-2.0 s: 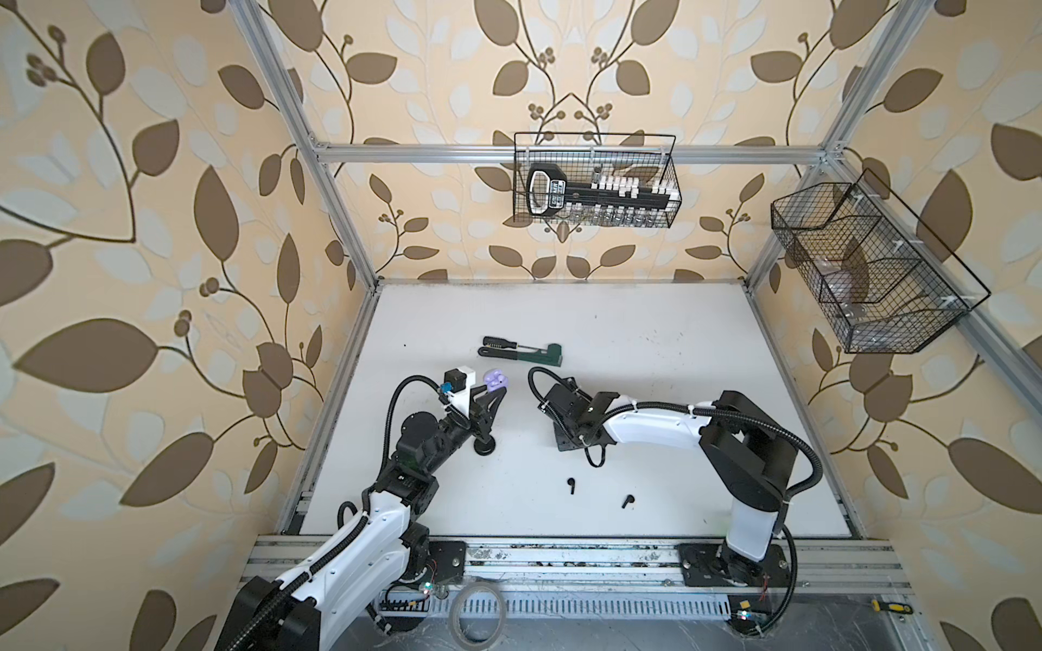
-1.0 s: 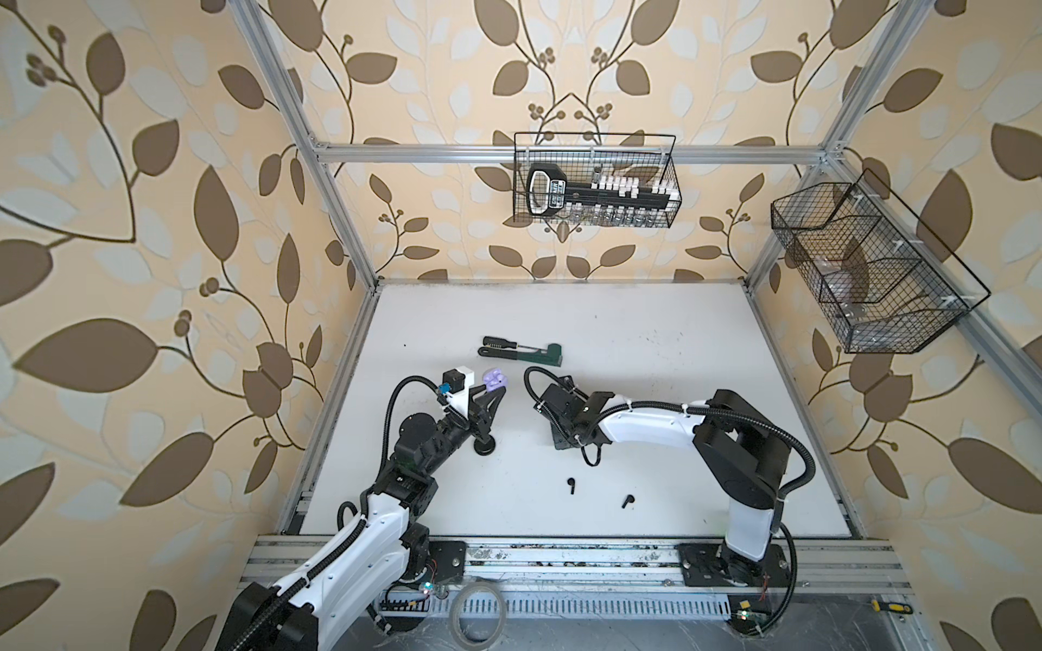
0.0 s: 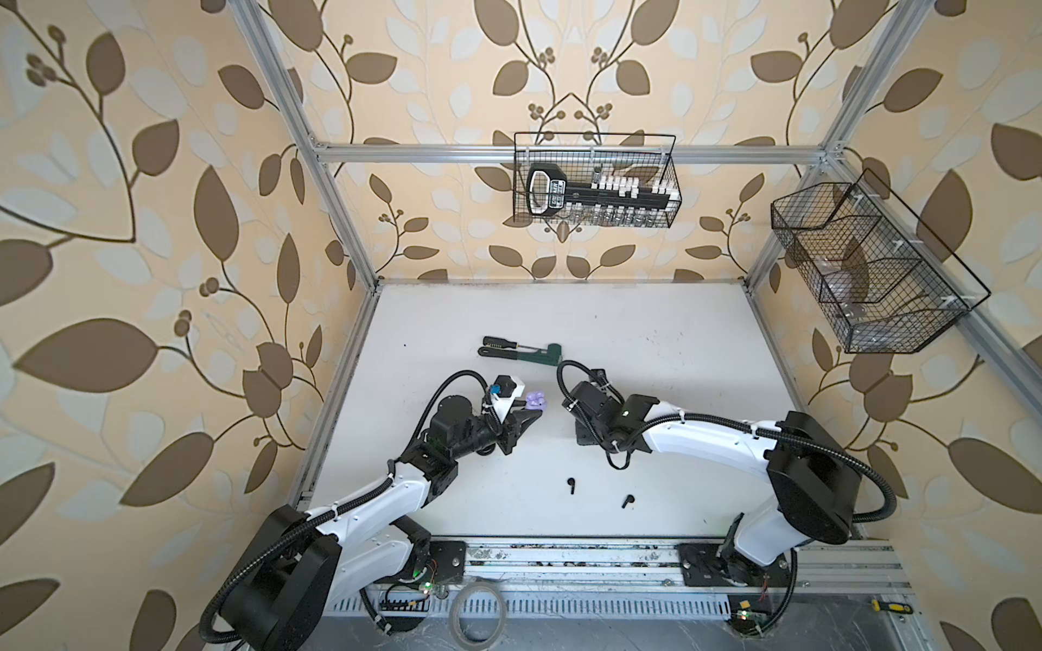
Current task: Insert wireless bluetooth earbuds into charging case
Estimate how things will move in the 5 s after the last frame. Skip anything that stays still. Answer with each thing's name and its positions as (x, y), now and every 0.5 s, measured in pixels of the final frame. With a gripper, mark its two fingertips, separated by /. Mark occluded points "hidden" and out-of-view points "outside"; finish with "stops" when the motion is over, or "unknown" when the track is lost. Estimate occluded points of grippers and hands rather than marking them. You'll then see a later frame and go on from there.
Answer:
purple earbud charging case: (534, 400) (554, 407) (578, 415) stops
robot's left gripper: (535, 405)/(540, 412) (552, 411)/(558, 418) (578, 418)/(582, 426) (584, 419)/(588, 427) (585, 418)/(589, 426) stops
robot's right gripper: (589, 425)/(594, 425) (598, 410)/(602, 410) (599, 402)/(603, 403) (588, 400)/(592, 400) stops

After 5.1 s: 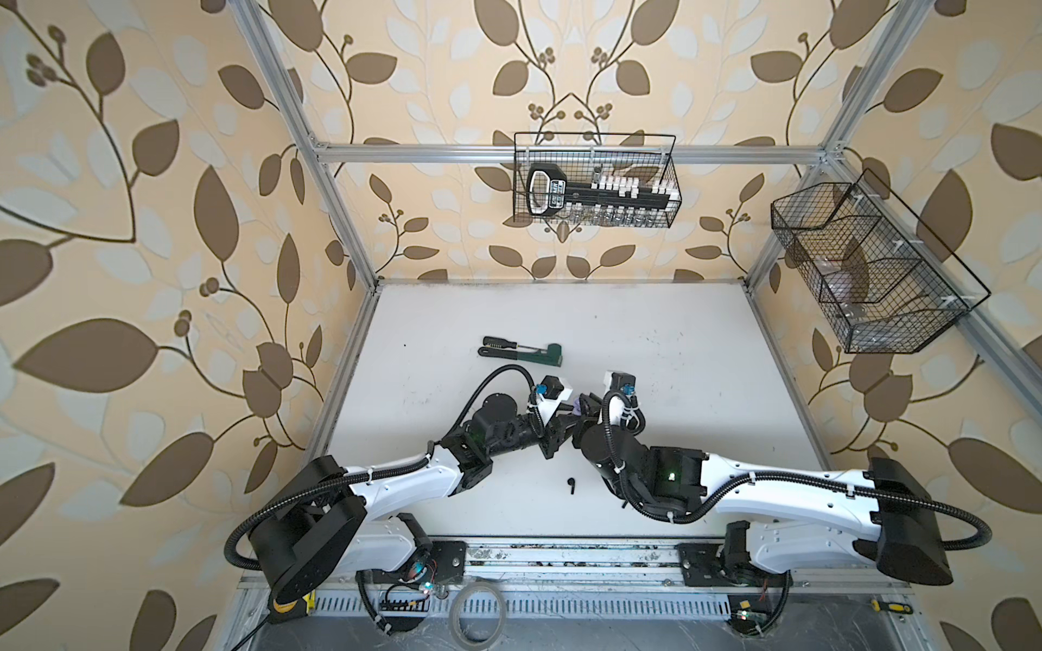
robot's right gripper: (583, 397)/(587, 397) (582, 397)/(586, 397) (579, 400)/(583, 400) (570, 411)/(584, 410) (578, 412)/(602, 409) (595, 414)/(607, 413) (595, 416)/(604, 415) (592, 414)/(601, 413) (589, 414)/(600, 413) stops

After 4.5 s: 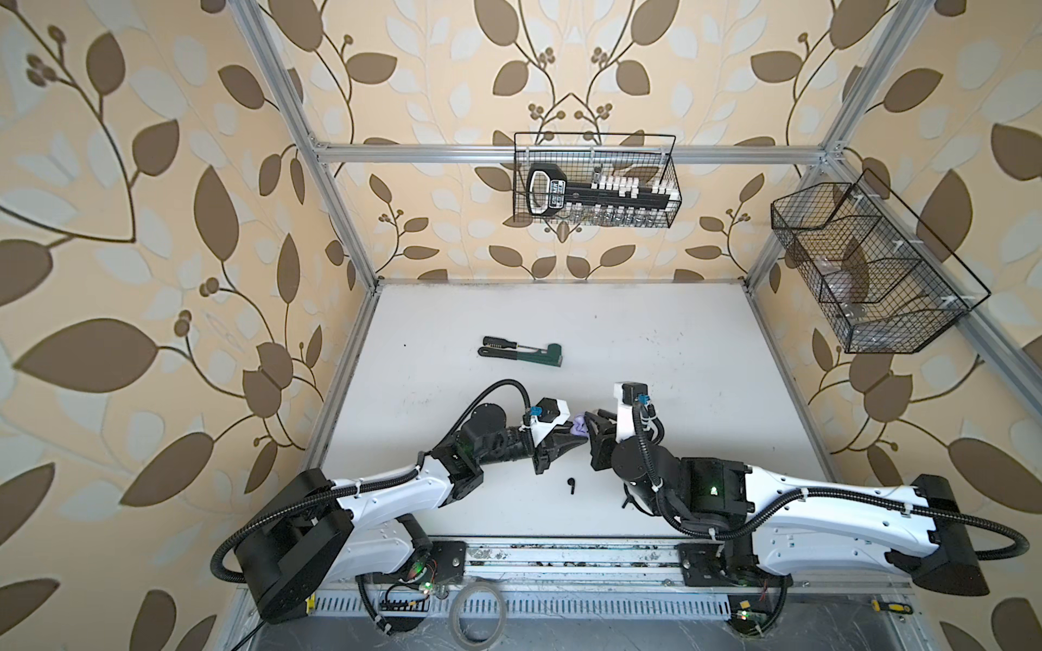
purple earbud charging case: (581, 426) hidden hidden hidden hidden hidden hidden (568, 426) (562, 421) (552, 411) (545, 405)
robot's left gripper: (583, 429)/(586, 438) (583, 429)/(586, 438) (583, 429)/(586, 438) (583, 429)/(586, 439) (581, 432)/(584, 441) (581, 431)/(584, 441) (579, 435)/(582, 444) (573, 429)/(577, 438) (562, 422)/(566, 430) (543, 406)/(548, 414) (545, 409)/(550, 417)
robot's right gripper: (586, 415)/(598, 414) (582, 415)/(601, 412) (572, 418)/(591, 414) (564, 420)/(583, 415) (569, 420)/(580, 418) (568, 420)/(585, 417) (564, 427)/(582, 422) (570, 424)/(583, 421) (589, 417)/(602, 416) (609, 454)/(622, 452) (602, 468)/(613, 465)

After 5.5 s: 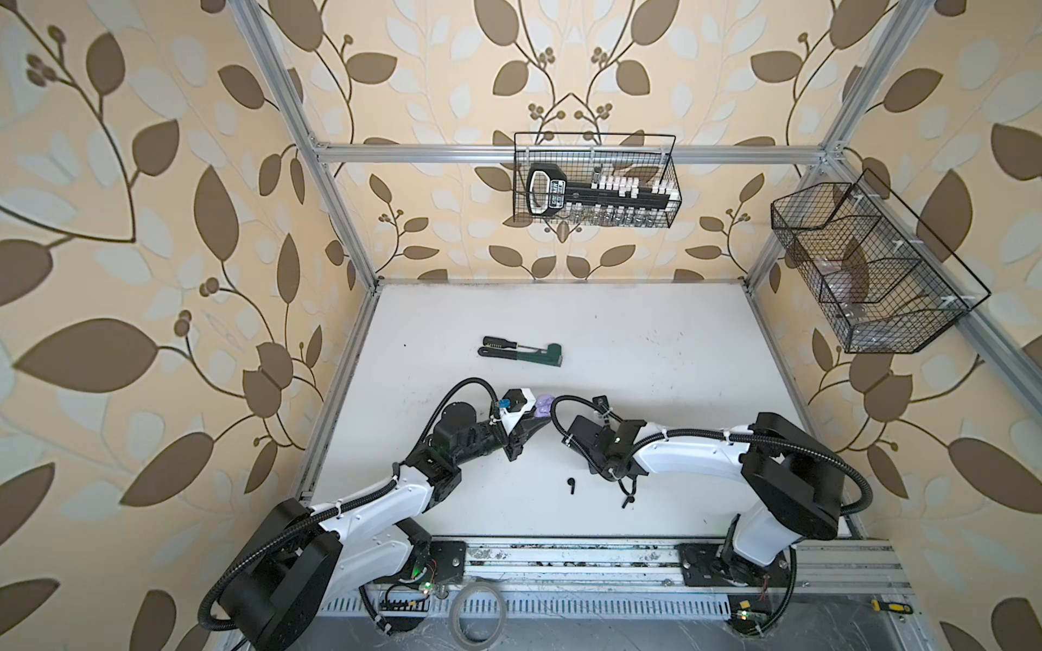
purple earbud charging case: (544, 405) (543, 406) (542, 407) (542, 407) (542, 407) (548, 417) (550, 422) (553, 427) (560, 435) (574, 439) (590, 431)
robot's left gripper: (544, 410)/(549, 418) (544, 411)/(548, 418) (543, 410)/(548, 418) (543, 410)/(548, 418) (543, 410)/(547, 418) (550, 422)/(553, 431) (551, 424)/(554, 433) (550, 425)/(553, 435) (555, 434)/(557, 443) (574, 443)/(576, 452) (590, 434)/(593, 442)
robot's right gripper: (604, 450)/(615, 448) (610, 450)/(626, 448) (623, 451)/(634, 451) (636, 455)/(650, 455) (647, 450)/(658, 451) (628, 441)/(647, 442) (630, 444)/(646, 445) (632, 445)/(641, 446) (634, 444)/(640, 444) (633, 433)/(637, 434) (624, 416)/(629, 418)

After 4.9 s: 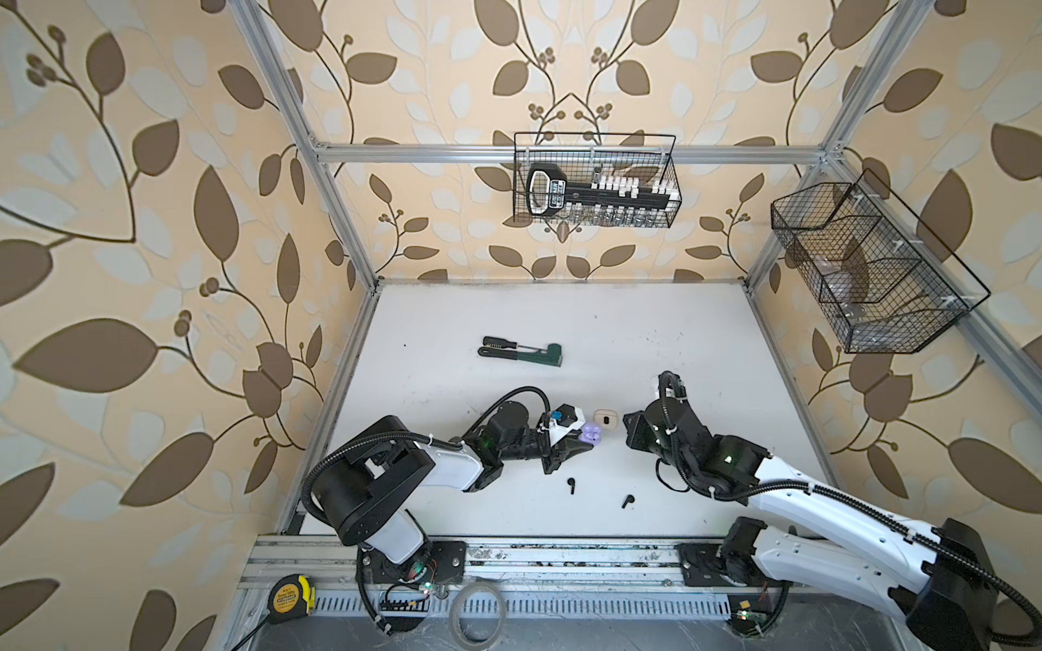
robot's left gripper: (589, 436)/(591, 445) (598, 424)/(601, 432) (600, 423)/(602, 431) (597, 419)/(600, 426) (596, 418)/(600, 425) (594, 420)/(598, 428) (594, 420)/(597, 428) (592, 426)/(595, 435) stops
robot's right gripper: (625, 418)/(631, 419) (607, 410)/(612, 410) (600, 404)/(605, 404) (598, 405)/(603, 405) (595, 406)/(600, 407) (595, 414)/(601, 414) (591, 418)/(609, 419) (610, 416)/(622, 416) (605, 426)/(614, 425) (596, 428)/(607, 427) (593, 431)/(605, 430)

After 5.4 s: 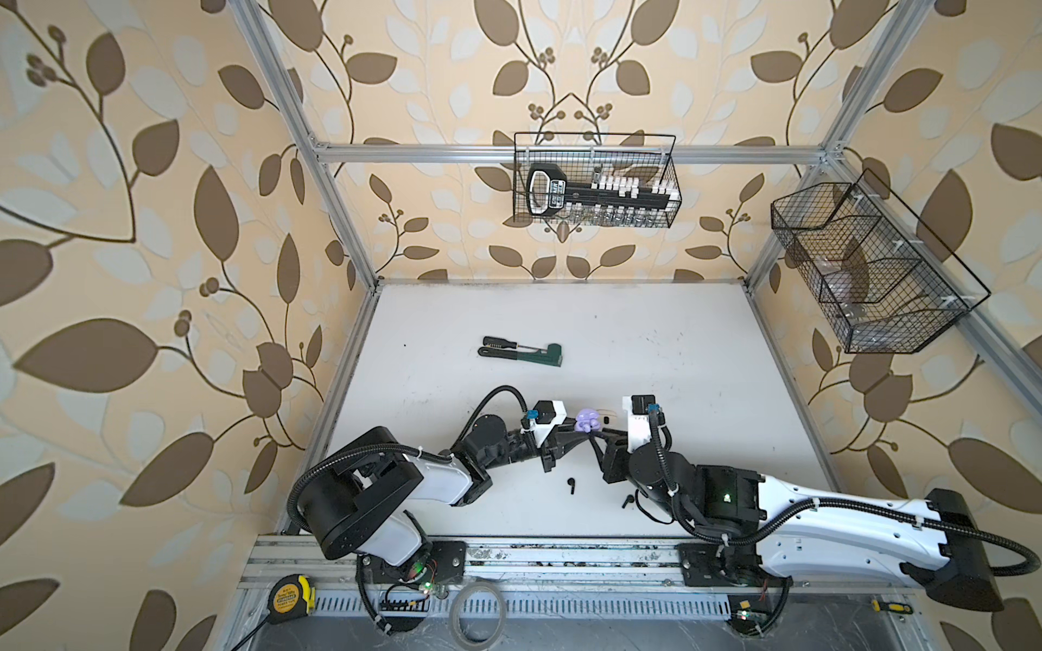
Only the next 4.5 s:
purple earbud charging case: (586, 422) (586, 426) (586, 438) (586, 449) (584, 448) (579, 438) (574, 429) (573, 426) hidden hidden
robot's left gripper: (588, 424)/(591, 433) (586, 427)/(589, 437) (587, 443)/(589, 453) (588, 456)/(588, 467) (587, 457)/(587, 468) (588, 447)/(590, 456) (575, 435)/(581, 437) (550, 418)/(577, 424) (427, 364)/(465, 345) (381, 419)/(414, 388)
robot's right gripper: (590, 434)/(602, 432) (588, 428)/(605, 426) (612, 409)/(630, 409) (588, 420)/(604, 415) (585, 426)/(601, 420) (592, 419)/(610, 414) (625, 396)/(653, 399) (597, 403)/(626, 394) (518, 435)/(539, 408) (469, 447)/(483, 417)

